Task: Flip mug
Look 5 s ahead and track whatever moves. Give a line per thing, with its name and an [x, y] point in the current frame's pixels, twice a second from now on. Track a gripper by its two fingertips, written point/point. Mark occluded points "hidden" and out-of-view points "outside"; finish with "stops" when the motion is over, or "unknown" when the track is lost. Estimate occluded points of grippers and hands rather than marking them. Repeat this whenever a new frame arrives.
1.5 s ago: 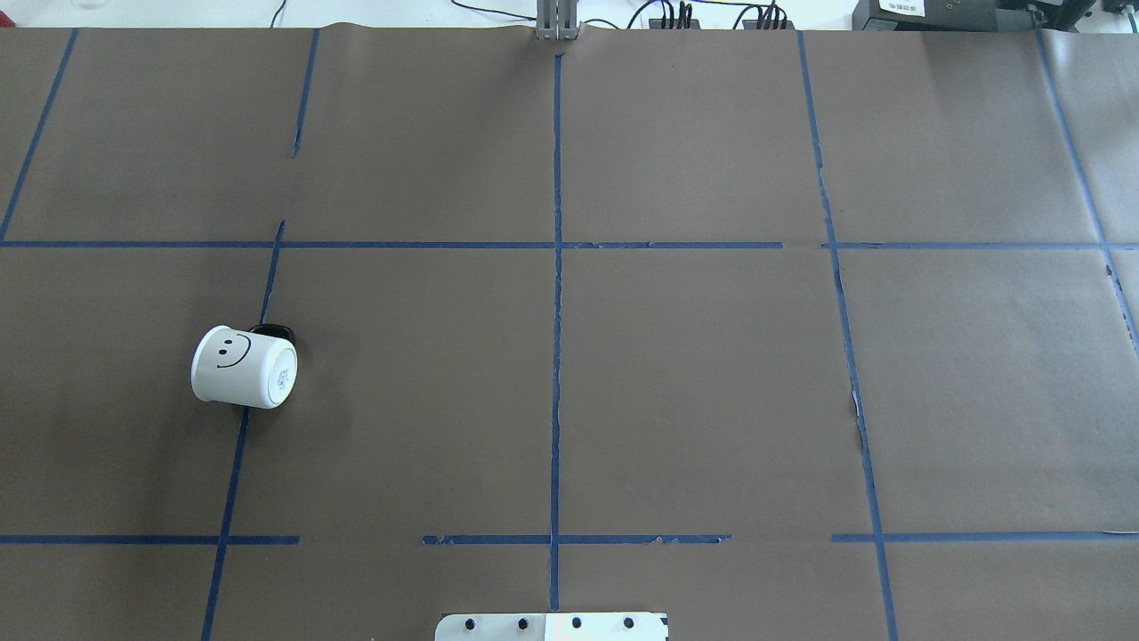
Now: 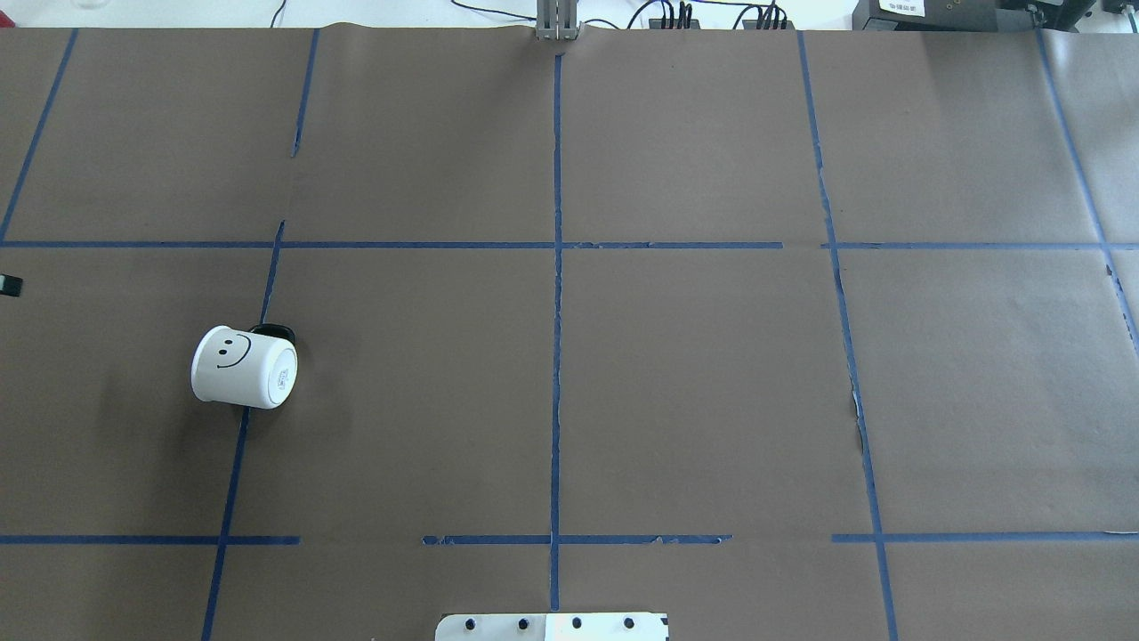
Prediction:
white smiley mug with black handle: [246, 365] [246, 365] [246, 365] [246, 365] [260, 363] [303, 348] [367, 318] [442, 287] [486, 292] [520, 309] [534, 315]
gripper: outside [155, 356]/[167, 365] [186, 356]/[198, 366] [220, 356]/[231, 367] [263, 355]/[265, 359] [314, 336]/[316, 340] [387, 302]/[389, 305] [477, 267]/[473, 271] [523, 278]/[518, 282] [554, 305]/[548, 307] [537, 275]/[527, 278]

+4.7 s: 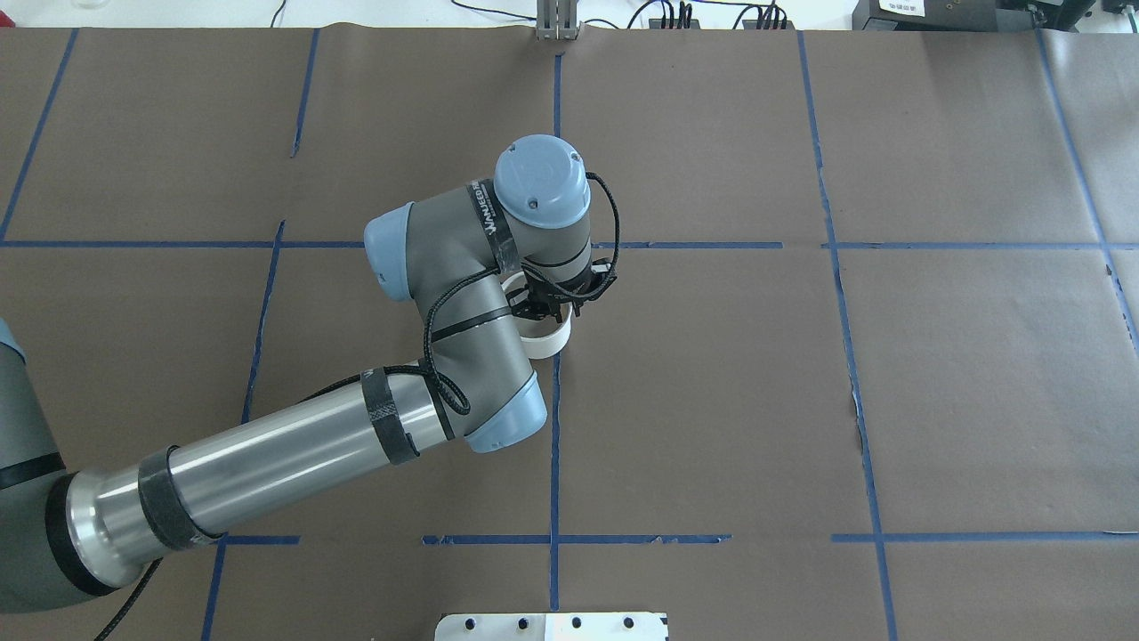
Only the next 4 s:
gripper: [566, 315]/[561, 317] [517, 248]/[504, 252] [377, 187]/[361, 192] [182, 153]/[167, 157] outside outside outside outside outside

